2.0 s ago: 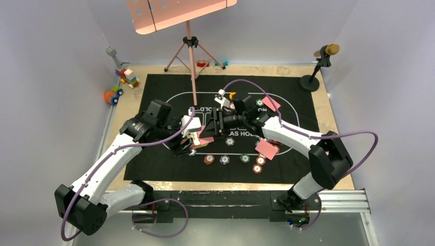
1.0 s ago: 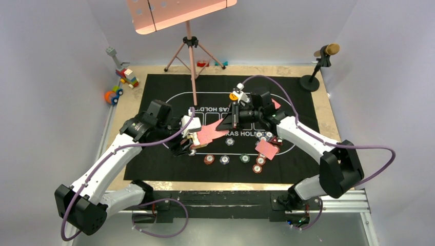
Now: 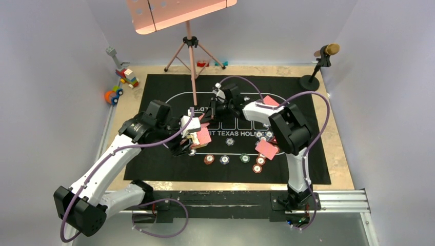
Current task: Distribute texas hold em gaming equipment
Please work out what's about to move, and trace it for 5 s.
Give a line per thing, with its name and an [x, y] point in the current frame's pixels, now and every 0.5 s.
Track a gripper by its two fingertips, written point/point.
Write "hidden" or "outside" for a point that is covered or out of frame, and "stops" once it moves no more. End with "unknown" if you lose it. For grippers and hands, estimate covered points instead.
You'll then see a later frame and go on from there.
red-backed playing card: [202, 137] [202, 137] [202, 137] [202, 137] [202, 137] [202, 138] [202, 139] [204, 138] [211, 133] [225, 121] [257, 102]
robot's right gripper: [201, 122]/[201, 122] [197, 122]/[199, 123] [200, 124]/[206, 125] [205, 123]/[217, 124] [209, 120]/[221, 122] [198, 133]/[207, 134] [196, 137]/[202, 138] [203, 137]/[207, 138] [213, 131]/[213, 131] [226, 119]/[226, 119] [260, 95]/[260, 95]

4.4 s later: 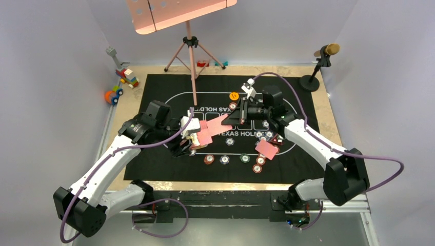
red-backed playing card: [219, 125] [251, 106] [269, 98] [272, 101] [273, 104] stops
red-backed playing card: [203, 137] [203, 137] [203, 137] [203, 137] [203, 137] [203, 137] [202, 137] [201, 136] [202, 135] [206, 134] [216, 129]
robot's right gripper: [222, 122]/[222, 122] [254, 96]/[254, 96] [270, 97]/[271, 97] [274, 98]/[277, 102] [275, 101]/[282, 108] [238, 101]/[250, 107] [205, 129]/[215, 131] [196, 139]/[204, 140] [200, 137]/[204, 138] [205, 134]/[208, 135] [218, 128]/[218, 128]

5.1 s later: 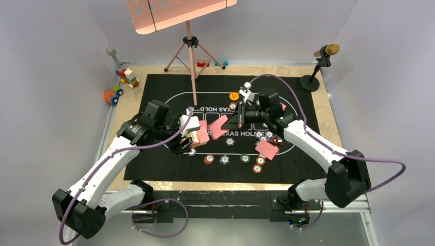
red-backed playing card: [219, 127] [258, 139] [260, 149] stops
robot's right gripper: [222, 127]/[222, 127] [258, 139]/[258, 139] [269, 146]/[273, 150] [268, 143]/[276, 152] [225, 128]/[235, 130] [199, 136]/[210, 137] [195, 136]/[203, 137] [202, 134]/[206, 136] [208, 130]/[210, 132] [199, 133]/[205, 136] [197, 132]/[198, 133]

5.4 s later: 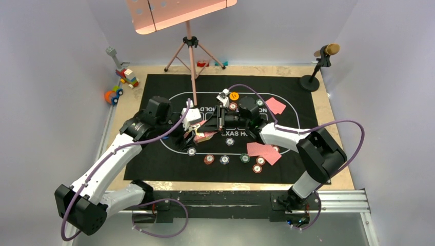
deck of red-backed cards: [203, 135] [203, 138] [203, 138] [203, 141] [203, 142] [203, 142] [203, 141] [203, 142] [203, 142] [201, 144] [200, 145]
red-backed playing card: [206, 133] [205, 136] [205, 136] [205, 139] [208, 139] [212, 138] [217, 136] [217, 133] [225, 122] hidden hidden
robot's left gripper: [193, 130]/[197, 144] [193, 130]/[198, 148] [194, 133]/[198, 147] [193, 137]/[196, 151] [194, 138]/[197, 151] [193, 138]/[197, 151] [195, 138]/[198, 151] [196, 138]/[199, 151] [194, 139]/[197, 152] [192, 141]/[195, 154] [191, 143]/[193, 157]
robot's right gripper: [197, 131]/[198, 132] [196, 135]/[197, 136] [195, 135]/[196, 136] [197, 134]/[200, 136] [202, 138]/[205, 140] [211, 137]/[213, 137] [215, 133]/[217, 134] [218, 126]/[219, 126] [228, 115]/[228, 115] [235, 93]/[235, 93] [226, 103]/[226, 103]

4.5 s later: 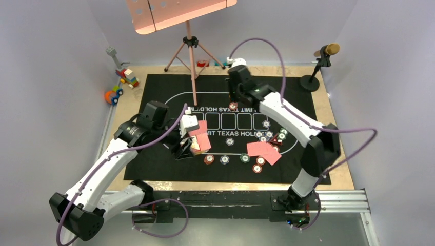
robot's right gripper: [234, 94]/[235, 94] [225, 104]/[225, 104] [220, 113]/[220, 113] [212, 122]/[217, 117] [212, 124]/[219, 119] [212, 111]/[227, 109] [199, 136]/[205, 134] [195, 143]/[201, 143] [199, 141]/[203, 142] [201, 140]/[203, 141] [207, 138]/[210, 139]

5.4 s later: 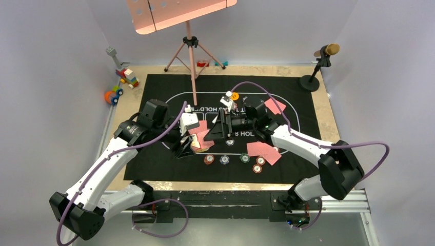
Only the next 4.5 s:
red-backed playing card: [204, 140] [204, 141] [207, 139] [210, 136] [217, 127] [229, 106] hidden hidden hidden hidden
robot's right gripper: [204, 139]/[209, 140] [200, 142]/[203, 143] [205, 141]/[208, 142] [213, 138]/[214, 138] [220, 129]/[220, 129] [232, 101]/[232, 101] [241, 107]/[241, 107] [233, 117]/[233, 117] [225, 124]/[230, 120] [218, 129]/[226, 123]

